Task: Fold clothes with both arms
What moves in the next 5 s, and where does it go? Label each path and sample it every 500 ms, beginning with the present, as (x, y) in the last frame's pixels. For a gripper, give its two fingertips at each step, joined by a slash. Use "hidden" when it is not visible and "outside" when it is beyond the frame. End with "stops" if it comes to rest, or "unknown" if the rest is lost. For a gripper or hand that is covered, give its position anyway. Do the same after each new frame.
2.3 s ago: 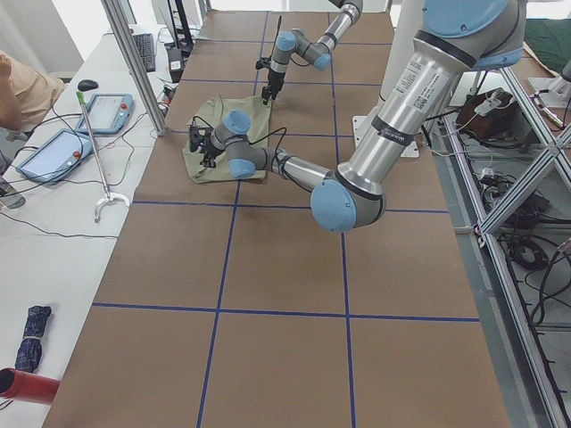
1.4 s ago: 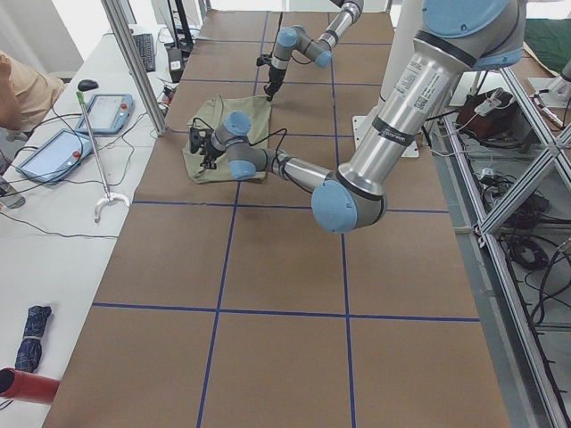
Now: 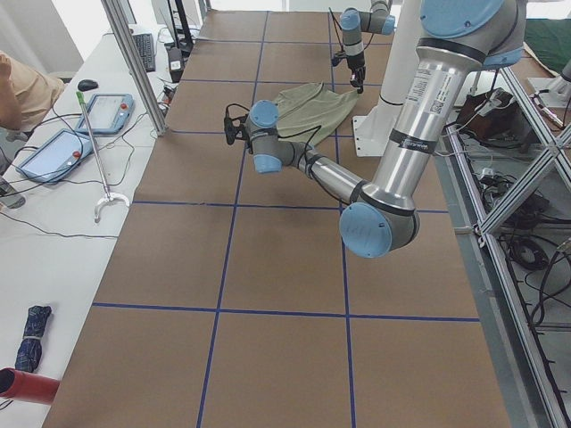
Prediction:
olive green shirt: (302, 118) (300, 119) (300, 119) (300, 119) (300, 119) (294, 122) (288, 125) (281, 129) (269, 133) (259, 136) (259, 136)
robot's left gripper: (249, 148)/(247, 134) (265, 151)/(262, 137) (282, 155)/(278, 141) (291, 161)/(286, 149) (291, 164)/(286, 153) (287, 162)/(286, 159) (269, 161)/(269, 161) (218, 144)/(218, 144) (197, 140)/(196, 138) (226, 141)/(224, 128) (240, 143)/(238, 129)
robot's right gripper: (360, 94)/(361, 93) (353, 91)/(359, 84) (321, 79)/(331, 74) (307, 80)/(318, 75) (306, 81)/(317, 76) (306, 81)/(317, 76) (305, 80)/(315, 76) (298, 81)/(309, 78) (294, 81)/(305, 77) (298, 95)/(305, 87) (304, 112)/(305, 100)

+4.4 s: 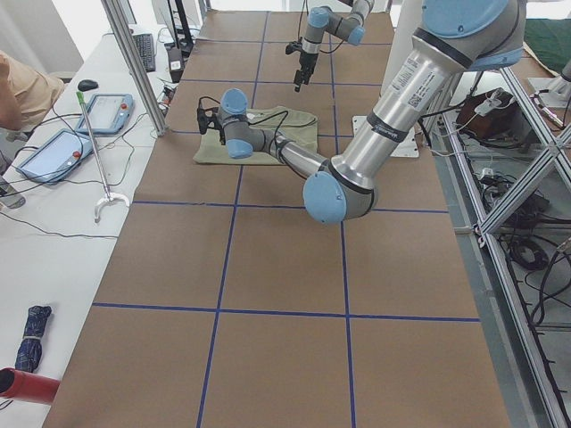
robot's left gripper: (221, 142)/(219, 129) (239, 142)/(238, 129) (241, 146)/(239, 132) (241, 147)/(239, 133) (241, 147)/(240, 133) (242, 150)/(240, 136) (243, 150)/(241, 136) (244, 150)/(242, 136) stops
robot's right gripper: (297, 92)/(305, 85) (303, 110)/(305, 98) (303, 121)/(301, 108) (302, 126)/(300, 112) (305, 126)/(302, 111) (307, 126)/(305, 111) (309, 126)/(306, 111) (310, 124)/(307, 109) (317, 101)/(312, 87) (313, 101)/(308, 87) (294, 119)/(289, 105)

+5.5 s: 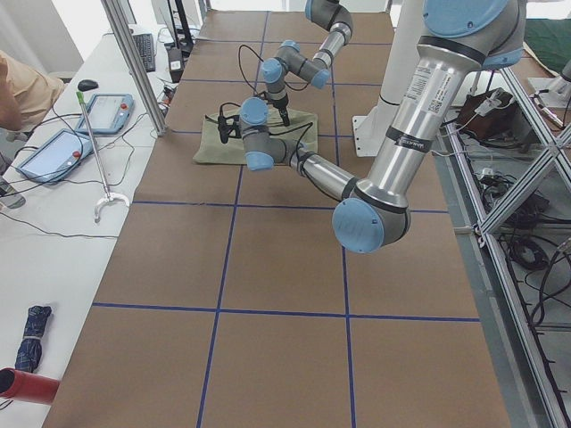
robot's right gripper: (288, 126)/(283, 112) (283, 119)/(278, 105) (286, 100)/(280, 86) (267, 109)/(263, 95) (259, 119)/(256, 105) (258, 121)/(256, 106) (257, 119)/(254, 105) (254, 103)/(252, 89) (263, 104)/(265, 90) (282, 107)/(291, 97) (298, 116)/(310, 109)

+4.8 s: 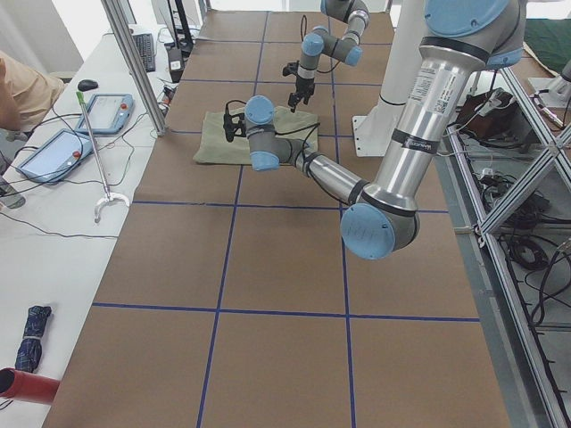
robot's left gripper: (253, 146)/(252, 131) (253, 146)/(252, 132) (253, 146)/(252, 131) (254, 145)/(252, 130) (253, 145)/(251, 130) (272, 147)/(266, 134) (307, 156)/(299, 145) (319, 161)/(312, 151) (323, 161)/(316, 152) (326, 160)/(321, 153) (324, 154)/(324, 154)
robot's right gripper: (293, 112)/(304, 105) (303, 119)/(315, 113) (304, 119)/(315, 114) (309, 118)/(311, 117) (308, 116)/(308, 115) (310, 110)/(310, 110) stops

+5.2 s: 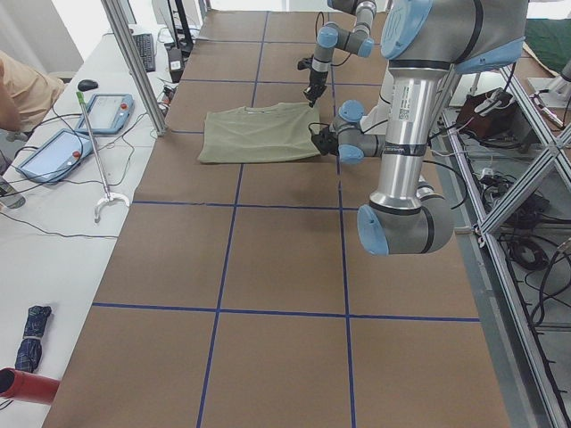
olive green shirt: (261, 134) (276, 133) (277, 133) (271, 134) (266, 134) (261, 135) stops
robot's left gripper: (325, 152)/(325, 152) (341, 146)/(341, 145) (349, 128)/(348, 128) (319, 114)/(319, 114) (280, 119)/(280, 118) (257, 128)/(257, 127) (244, 137)/(244, 137) (223, 153)/(222, 149) (213, 161)/(212, 151) (205, 181)/(208, 171) (187, 213)/(194, 202)
robot's right gripper: (311, 107)/(312, 107) (323, 103)/(324, 103) (329, 96)/(330, 96) (300, 84)/(300, 84) (271, 86)/(271, 86) (249, 96)/(250, 96) (242, 102)/(242, 102) (228, 105)/(234, 103) (214, 85)/(225, 80) (224, 58)/(230, 51) (237, 25)/(240, 16)

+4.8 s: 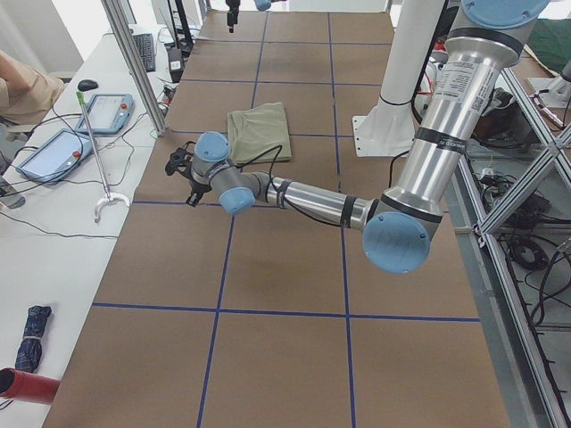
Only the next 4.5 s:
robot's left gripper: (194, 203)/(200, 193) (179, 232)/(188, 220) (196, 246)/(207, 230) (206, 238)/(221, 217) (215, 257)/(231, 230) (227, 283)/(240, 254) (229, 288)/(241, 258) (231, 291)/(242, 260) (230, 298)/(242, 268) (231, 299)/(242, 268)
robot's right gripper: (232, 34)/(236, 26) (248, 15)/(250, 6) (260, 13)/(261, 5) (263, 13)/(265, 6) (271, 11)/(272, 3) (274, 10)/(276, 1) stops

